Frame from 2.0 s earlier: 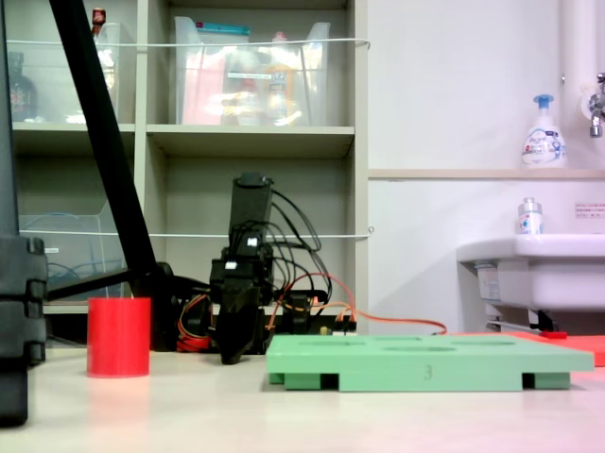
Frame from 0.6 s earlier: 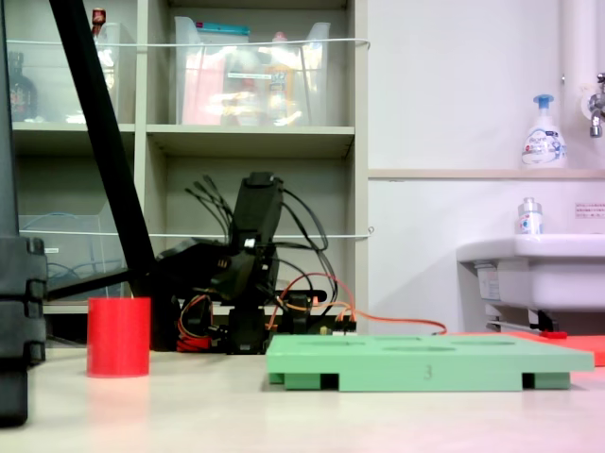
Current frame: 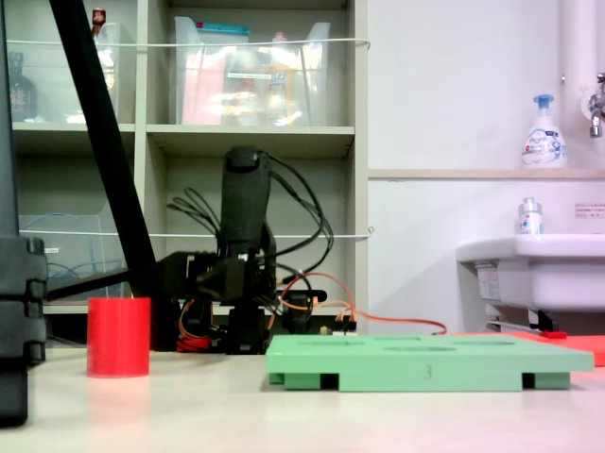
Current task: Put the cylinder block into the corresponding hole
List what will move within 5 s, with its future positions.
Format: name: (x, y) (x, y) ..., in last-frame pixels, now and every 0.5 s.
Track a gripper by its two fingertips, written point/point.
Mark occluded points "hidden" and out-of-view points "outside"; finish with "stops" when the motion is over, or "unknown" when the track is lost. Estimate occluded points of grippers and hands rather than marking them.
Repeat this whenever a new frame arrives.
red cylinder block: (118, 337) (118, 337) (119, 337) (120, 337) (121, 337) (128, 327) (161, 308) (297, 265) (413, 253) (466, 279) (482, 301)
black robot gripper: (199, 281)/(130, 277) (167, 323)/(107, 309) (151, 341)/(98, 326) (147, 344)/(98, 332) (143, 347)/(98, 338) (149, 336)/(104, 329) (184, 318)/(137, 311) (326, 278)/(271, 268) (444, 267)/(388, 256) (485, 286)/(447, 282) (499, 306)/(465, 305)

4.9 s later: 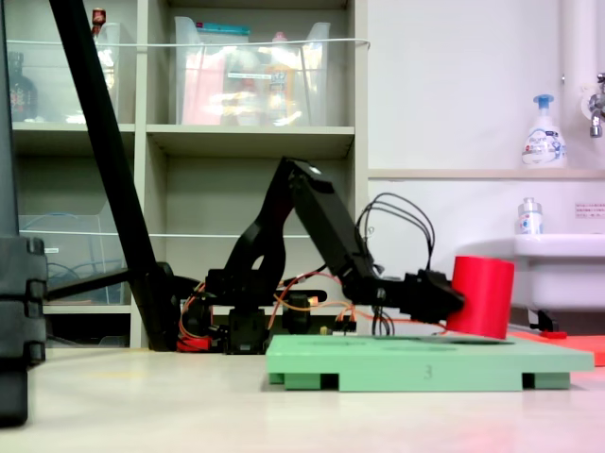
red cylinder block: (480, 297) (487, 312) (491, 314) (491, 315) (492, 316) (493, 321) (489, 331) (484, 337) stops
black robot gripper: (497, 303)/(463, 301) (503, 317)/(470, 317) (501, 318)/(464, 317) (490, 318)/(433, 311) (518, 315)/(459, 305) (531, 319)/(475, 312) (511, 322)/(455, 320) (428, 313)/(376, 301) (306, 300)/(270, 264) (235, 354)/(233, 348) (242, 361)/(240, 363)

